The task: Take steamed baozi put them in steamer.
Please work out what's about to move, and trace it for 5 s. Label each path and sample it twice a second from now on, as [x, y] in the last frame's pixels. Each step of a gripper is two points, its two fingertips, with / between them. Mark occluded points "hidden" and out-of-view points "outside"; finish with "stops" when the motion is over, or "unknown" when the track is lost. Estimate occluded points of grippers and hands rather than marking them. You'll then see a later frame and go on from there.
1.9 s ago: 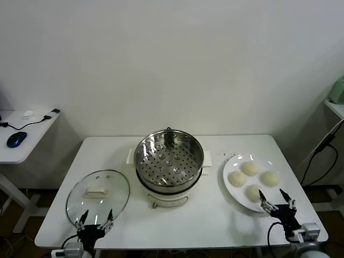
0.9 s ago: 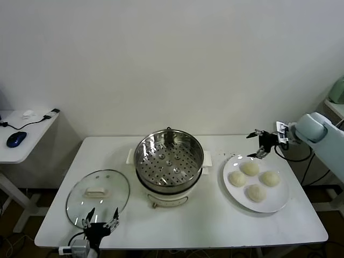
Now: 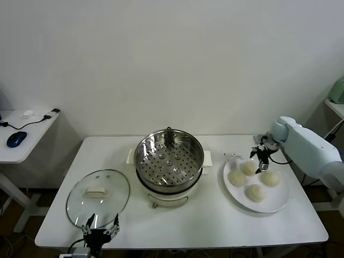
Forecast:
white steamed baozi: [250, 168] [243, 162] [216, 134] [189, 137] [173, 148] [170, 148] stops
white steamed baozi: [237, 178] [237, 178] [237, 178] [237, 178] [237, 178] [237, 178] [237, 178] [237, 178] [237, 178] [237, 178] [221, 172]
robot's right gripper: [251, 160]/[256, 176] [251, 160]/[253, 171] [215, 119]/[221, 130] [174, 141]/[187, 147] [164, 145]/[178, 149] [163, 144]/[179, 149] [183, 121]/[201, 132] [237, 141]/[247, 158] [242, 163]/[247, 180] [239, 171]/[243, 188] [235, 163]/[237, 175]

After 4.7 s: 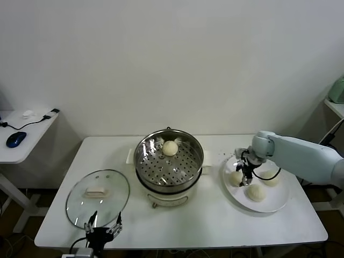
white steamed baozi: [236, 178] [211, 168] [186, 158] [161, 148] [157, 158] [154, 162] stops
white steamed baozi: [256, 193] [256, 193] [256, 193] [256, 193] [256, 193] [256, 193] [256, 193] [256, 193] [256, 193] [255, 189] [245, 175]
robot's left gripper: [97, 211]/[120, 211] [97, 211]/[121, 211] [99, 207]/[122, 208] [98, 206]/[121, 207] [99, 206]/[122, 207] [99, 206]/[122, 207] [100, 203]/[124, 204] [98, 206]/[122, 206] [99, 207]/[122, 208] [99, 206]/[123, 207] [101, 204]/[125, 205]
robot's right gripper: [237, 172]/[240, 185] [232, 145]/[234, 157] [182, 119]/[184, 133] [164, 146]/[164, 160] [158, 153]/[157, 167] [161, 144]/[162, 164] [223, 137]/[229, 156] [258, 172]/[265, 191] [258, 183]/[263, 202] [255, 185]/[259, 201] [241, 151]/[246, 166]

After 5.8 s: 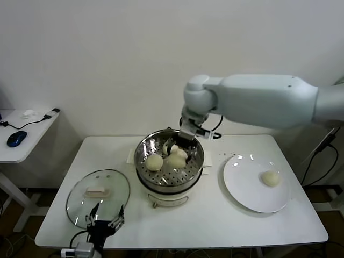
white steamed baozi: [177, 159] [171, 170] [167, 177] stops
white steamed baozi: [270, 178] [270, 178] [270, 178] [270, 178] [270, 178] [270, 178] [255, 165] [229, 144] [204, 122] [187, 152] [185, 159]
robot's right gripper: [168, 160]/[185, 166] [162, 175]/[179, 179] [158, 172]/[180, 176] [205, 127]/[223, 139] [264, 152]/[275, 170] [272, 168]/[279, 186] [270, 170]/[275, 186] [260, 152]/[262, 166] [203, 117]/[204, 134] [189, 146]/[190, 162] [188, 152]/[188, 169]

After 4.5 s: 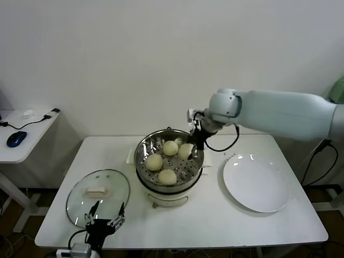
white steamed baozi: [187, 152] [185, 159] [185, 162] stops
glass lid with white handle: [98, 199] [98, 199] [98, 199] [98, 199] [98, 199] [98, 199] [98, 199] [97, 199] [96, 198] [95, 197] [88, 186]
robot's left gripper: [99, 201]/[123, 202] [99, 200]/[123, 201] [99, 197]/[124, 198] [96, 185]/[121, 187] [93, 181]/[117, 184] [82, 179]/[107, 184] [82, 184]/[95, 194] [87, 187]/[94, 197] [89, 181]/[95, 191] [90, 183]/[93, 187] [84, 179]/[84, 180]
robot's right gripper: [189, 146]/[190, 162] [188, 152]/[188, 169] [187, 125]/[186, 143] [237, 90]/[223, 102] [272, 126]/[254, 132] [270, 174]/[252, 176] [267, 188]/[247, 189] [267, 193]/[247, 192] [269, 196]/[249, 195] [271, 195]/[251, 195] [275, 189]/[254, 188]

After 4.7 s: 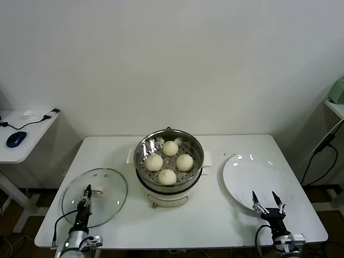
glass lid with white handle: [95, 197] [84, 178] [95, 162] [136, 155] [161, 154] [169, 156] stops
robot's left gripper: [90, 184]/[91, 186] [73, 171]/[73, 172] [79, 146]/[80, 147] [127, 136]/[128, 137] [159, 137]/[160, 138] [165, 138]/[165, 139] [162, 141]/[162, 142] [161, 140]/[163, 149] [137, 138]/[150, 152] [91, 166]/[113, 172] [85, 181]/[107, 182]
robot's right gripper: [272, 193]/[252, 193] [277, 186]/[256, 185] [275, 187]/[254, 187] [274, 192]/[253, 193] [274, 193]/[253, 194] [274, 193]/[253, 193] [273, 191]/[252, 191] stops

